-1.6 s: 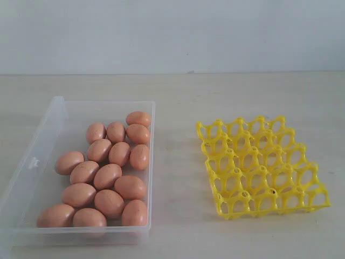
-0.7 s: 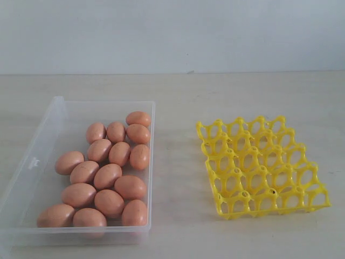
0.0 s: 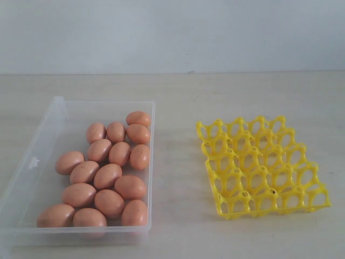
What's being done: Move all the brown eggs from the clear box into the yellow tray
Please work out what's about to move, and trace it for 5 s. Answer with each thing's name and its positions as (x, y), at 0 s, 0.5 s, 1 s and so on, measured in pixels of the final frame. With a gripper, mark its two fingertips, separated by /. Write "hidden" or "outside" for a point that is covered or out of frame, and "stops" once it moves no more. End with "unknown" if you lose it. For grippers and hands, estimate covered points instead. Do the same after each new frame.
brown egg: (99, 150) (99, 150) (99, 150) (99, 150) (99, 150) (99, 150) (98, 150) (99, 151) (106, 120) (165, 69) (216, 74)
brown egg: (96, 133) (96, 133) (96, 133) (96, 133) (96, 133) (96, 133) hidden hidden hidden (107, 126) hidden
brown egg: (116, 132) (116, 132) (116, 132) (116, 132) (116, 132) (116, 132) (118, 132) (119, 132) (121, 133) stops
robot's left gripper: outside outside (56, 65)/(58, 66) (74, 95)/(75, 96) (90, 132)/(112, 143) (94, 134)/(114, 148) (92, 142)/(111, 154) (93, 149)/(112, 159) (99, 140)/(115, 148) (151, 58)/(170, 67) (231, 73)/(251, 80)

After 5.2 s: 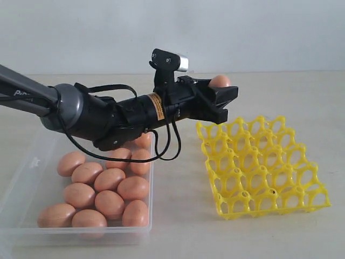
brown egg: (219, 86) (216, 102) (215, 109) (213, 116) (214, 120) (213, 124) (211, 127) stops
robot's left gripper: (221, 85)/(238, 93) (218, 100)/(232, 110) (215, 113)/(229, 121) (213, 113)/(226, 121) (216, 118)/(229, 126) (216, 118)/(229, 127) (213, 110)/(232, 120) (131, 42)/(154, 53) (82, 76)/(98, 82) (59, 112)/(71, 119) (91, 96)/(102, 101)

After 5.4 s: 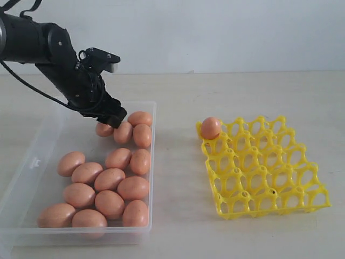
brown egg: (107, 126) (107, 127) (107, 127) (106, 121) (138, 100) (217, 72) (238, 87) (233, 104) (234, 114) (234, 117) (234, 122)
robot's left gripper: (97, 115)/(117, 125) (102, 122)/(120, 132) (104, 122)/(121, 130) (104, 123)/(120, 130) (109, 81)/(127, 88) (208, 68)/(228, 80) (234, 85)/(251, 96) (237, 94)/(251, 105) (239, 108)/(252, 120) (237, 109)/(250, 121) (236, 108)/(249, 122)

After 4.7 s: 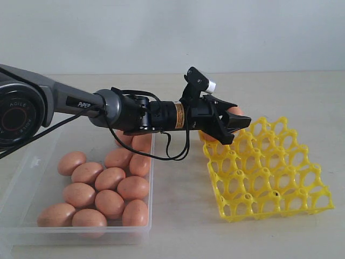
brown egg: (233, 117) (234, 126) stops
brown egg: (125, 135) (125, 135) (125, 135) (125, 135) (125, 135) (125, 135) (125, 135) (125, 135) (125, 136) (125, 137) (125, 125)
robot's left gripper: (237, 109)/(249, 121) (235, 108)/(250, 123) (243, 71)/(260, 84) (239, 66)/(240, 67) (141, 54)/(143, 54) (102, 84)/(104, 85) (32, 127)/(34, 129) (107, 101)/(126, 107) (112, 123)/(134, 129) (121, 133)/(140, 138) (120, 136)/(137, 141)

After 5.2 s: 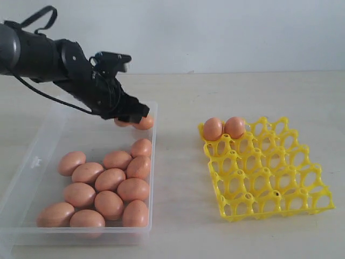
brown egg: (212, 129) (212, 129) (212, 129) (212, 129) (212, 129) (212, 129) (212, 129) (212, 129) (213, 130) (215, 131) (217, 134)
brown egg: (234, 127) (234, 127) (234, 127) (234, 127) (234, 127) (234, 127) (234, 127) (234, 127) (236, 128) (237, 130) (240, 132)
brown egg: (125, 117) hidden (258, 65) (273, 99) (265, 109) (261, 112) (261, 113) (263, 113) (267, 108) (269, 113) (267, 123)
yellow egg tray: (264, 168) (264, 168) (264, 168) (264, 168) (264, 168) (264, 168) (264, 168) (264, 168) (265, 169) (267, 171) (270, 175)
robot's left gripper: (120, 113)/(138, 117) (180, 53)/(202, 58) (255, 67)/(273, 75) (272, 95)/(287, 105) (263, 104)/(278, 113) (258, 108)/(273, 117) (257, 109)/(272, 118) (262, 107)/(275, 119) (265, 107)/(279, 116) (268, 109)/(282, 118) (268, 115)/(280, 127)

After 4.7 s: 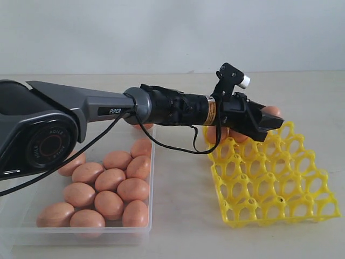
brown egg: (270, 116) (266, 128) (265, 131) stops
robot's left gripper: (268, 112)/(281, 123) (265, 114)/(279, 127) (264, 110)/(280, 124) (287, 80)/(291, 83) (270, 14)/(272, 14) (158, 40)/(160, 41) (113, 109)/(115, 110) (82, 100)/(84, 101) (79, 98)/(82, 99) (53, 119)/(55, 120) (50, 135)/(52, 136)
robot's right gripper: outside outside outside outside outside outside outside outside outside (178, 81)/(178, 81) (146, 97)/(146, 97)

